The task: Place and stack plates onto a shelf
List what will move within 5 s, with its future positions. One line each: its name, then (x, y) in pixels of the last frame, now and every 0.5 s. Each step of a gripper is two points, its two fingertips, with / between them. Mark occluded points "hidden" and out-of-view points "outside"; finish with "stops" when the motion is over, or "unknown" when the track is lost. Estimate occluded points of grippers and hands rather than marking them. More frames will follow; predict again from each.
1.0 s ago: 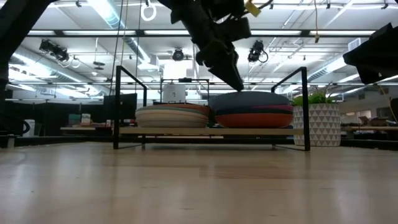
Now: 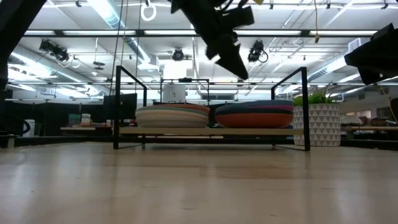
robot's left gripper: (244, 79)/(244, 81) (277, 89)/(282, 91) (275, 74)/(280, 75) (256, 64)/(259, 63) (216, 92)/(221, 94) (208, 103)/(213, 105) (218, 43)/(221, 42) (180, 38)/(181, 35) (152, 41)/(153, 37) (138, 50)/(138, 46) (122, 60)/(120, 56)
robot's right gripper: (361, 53)/(346, 61) (360, 52)/(345, 60) (361, 53)/(346, 61) (378, 47)/(361, 55) (371, 46)/(356, 53) (368, 46)/(353, 53) (368, 31)/(353, 38) (347, 16)/(334, 25) (349, 17)/(337, 25) (350, 20)/(339, 27) (344, 22)/(335, 28)

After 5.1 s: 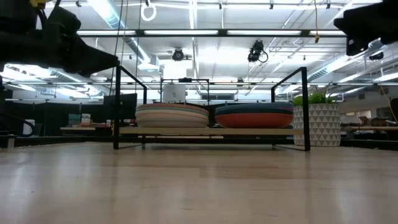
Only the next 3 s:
robot's right gripper: (344, 17)/(335, 24) (339, 25)/(332, 31) (334, 39)/(328, 45) stops

